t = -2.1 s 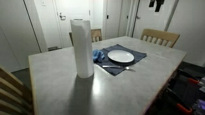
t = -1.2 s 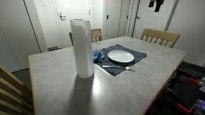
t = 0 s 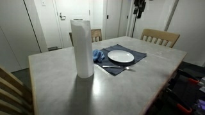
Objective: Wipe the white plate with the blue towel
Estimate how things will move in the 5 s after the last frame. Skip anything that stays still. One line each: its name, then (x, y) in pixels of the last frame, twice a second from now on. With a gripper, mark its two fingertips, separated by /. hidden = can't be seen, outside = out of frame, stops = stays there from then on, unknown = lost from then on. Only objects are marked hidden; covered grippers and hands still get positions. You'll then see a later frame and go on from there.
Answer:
gripper: (139, 18)/(136, 15) (131, 19)/(128, 16) (124, 24)/(121, 21) (122, 25)/(119, 22) (123, 27)/(116, 26) (116, 33)/(106, 33) (113, 40)/(102, 41) (113, 42)/(102, 43) (110, 46)/(99, 47) (106, 48)/(95, 50) (104, 52)/(94, 53)

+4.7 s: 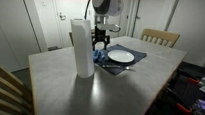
blue towel: (98, 56) (98, 56) (98, 56) (98, 56) (98, 56) (98, 56) (97, 55) (94, 51) (96, 44) (104, 41) (113, 42)
gripper: (105, 50)/(94, 51) (104, 53)/(93, 54) (103, 53)/(93, 55) (103, 54)/(93, 55) (100, 56)/(96, 56) (99, 56)/(98, 56) (98, 56)/(97, 56) (96, 51)/(95, 51) (98, 43)/(97, 43) (108, 39)/(107, 39) (116, 40)/(116, 40)

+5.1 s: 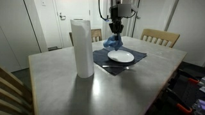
blue towel: (114, 42) (115, 46) (117, 52) (119, 56) (121, 56) (123, 54) (122, 52) (120, 53) (116, 55) (117, 57) (123, 57)
gripper: (117, 40)/(117, 40) (119, 45)/(118, 45) (121, 51)/(121, 51) (124, 57)/(123, 57) (126, 57)/(125, 57) (128, 55)/(127, 55) (126, 54)/(125, 54) (122, 55)/(121, 55) (116, 56)/(115, 56) (121, 59)/(120, 59) (128, 58)/(127, 58)

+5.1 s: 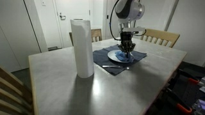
blue towel: (124, 57) (126, 53) (125, 54) (119, 55) (121, 57) (125, 58) (128, 58) (128, 56) (125, 54) (120, 54) (115, 55)
gripper: (129, 58)/(128, 58) (130, 55)/(129, 55) (123, 56)/(122, 56) (117, 57)/(116, 57) (116, 58)/(115, 58) (129, 59)/(128, 59) (133, 60)/(132, 60) (133, 58)/(132, 58) (127, 56)/(126, 56) (118, 56)/(117, 56) (112, 57)/(111, 57)

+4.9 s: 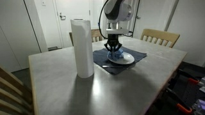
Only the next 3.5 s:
blue towel: (116, 55) (114, 56) (116, 57) (117, 54) (115, 53) (110, 54) (104, 54) (98, 55)
gripper: (113, 57)/(112, 57) (113, 58)/(112, 58) (118, 59)/(117, 59) (118, 57)/(117, 57) (114, 55)/(113, 55) (105, 48)/(104, 48) (99, 49)/(98, 49) (96, 55)/(95, 55)

